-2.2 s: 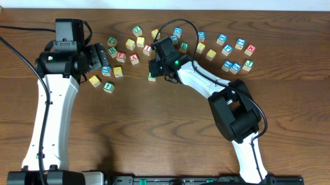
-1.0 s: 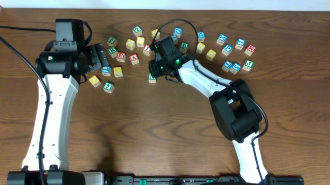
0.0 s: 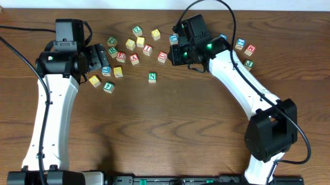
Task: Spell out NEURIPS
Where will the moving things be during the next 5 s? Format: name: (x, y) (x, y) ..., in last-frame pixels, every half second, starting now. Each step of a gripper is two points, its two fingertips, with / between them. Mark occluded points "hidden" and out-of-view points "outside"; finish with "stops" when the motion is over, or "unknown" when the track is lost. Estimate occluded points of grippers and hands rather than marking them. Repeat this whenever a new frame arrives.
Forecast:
robot's left gripper: (70, 63)/(99, 56) (70, 63)/(99, 56) (70, 63)/(99, 56) (70, 63)/(99, 56) (70, 63)/(99, 56) (70, 63)/(99, 56) (71, 64)/(98, 56) (71, 63)/(98, 55) (71, 63)/(98, 54) (70, 60)/(98, 51) (78, 58)/(105, 49)
robot's right gripper: (170, 57)/(174, 56) (180, 56)/(187, 56) (180, 57)/(189, 56) (180, 61)/(190, 60) (187, 58)/(198, 58) (187, 56)/(199, 56) (186, 54)/(199, 54) (184, 54)/(198, 54) (181, 55)/(195, 55) (180, 55)/(192, 55) (178, 53)/(191, 52)

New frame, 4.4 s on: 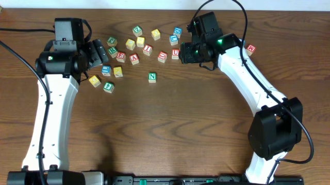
robot's left gripper: (70, 61)/(98, 51) (75, 60)/(102, 51) (97, 51)/(123, 46) (110, 54)/(127, 55) (114, 54)/(127, 55) (114, 54)/(127, 54) (116, 56)/(125, 56) (116, 56)/(124, 57) (111, 44)/(121, 44) (113, 55)/(125, 54) (116, 58)/(125, 58)

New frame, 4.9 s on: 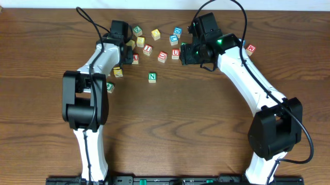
robot's left gripper: (115, 58)/(125, 58) (117, 58)/(123, 58) (120, 49)/(127, 49) (158, 69)/(164, 69) (162, 78)/(168, 79) (160, 75)/(167, 75) (160, 75)/(167, 76) (158, 78)/(166, 78) (157, 79)/(166, 79) (156, 71)/(167, 71) (134, 55)/(146, 54)
robot's right gripper: (181, 57)/(196, 56) (182, 56)/(197, 56) (194, 49)/(211, 50) (209, 45)/(225, 48) (209, 46)/(225, 49) (208, 47)/(225, 50) stops

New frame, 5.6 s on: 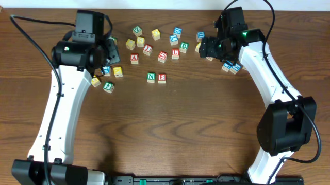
robot's left gripper: (99, 55)/(111, 52) (89, 53)/(101, 50) (94, 50)/(106, 47) (113, 42)/(124, 40) (136, 45)/(147, 43) (93, 55)/(104, 50) stops
robot's right gripper: (200, 50)/(219, 53) (200, 50)/(219, 53) (200, 51)/(219, 54) (200, 52)/(219, 54) (200, 51)/(218, 53) (176, 31)/(195, 30) (157, 48)/(172, 44) (169, 46)/(182, 46) (169, 49)/(181, 49) (171, 53)/(180, 53) (173, 53)/(178, 54)

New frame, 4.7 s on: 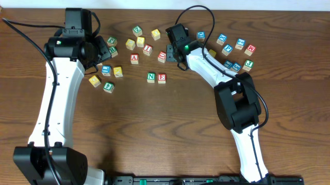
red U block: hidden hidden (178, 70) (175, 75) (172, 80) (172, 80) (172, 80) (172, 80) hidden hidden hidden
robot's right gripper: (172, 53)/(179, 53) (174, 55)/(178, 55) (176, 71)/(181, 71) (172, 78)/(178, 78) (167, 81)/(175, 81) (167, 78)/(176, 78) (167, 76)/(176, 76) (176, 79)/(177, 79) (175, 82)/(175, 82) (173, 84)/(173, 84) (171, 83)/(171, 83)

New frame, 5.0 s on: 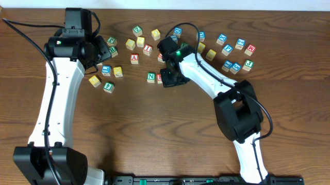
robot's right gripper: (171, 83)/(171, 83) (179, 71)/(179, 71) (178, 75)/(178, 75) (175, 77)/(175, 77) (172, 80)/(172, 80) (170, 81)/(170, 81) (171, 82)/(171, 82) (169, 87)/(169, 87) (167, 86)/(167, 86) (166, 85)/(166, 85) (166, 82)/(166, 82)

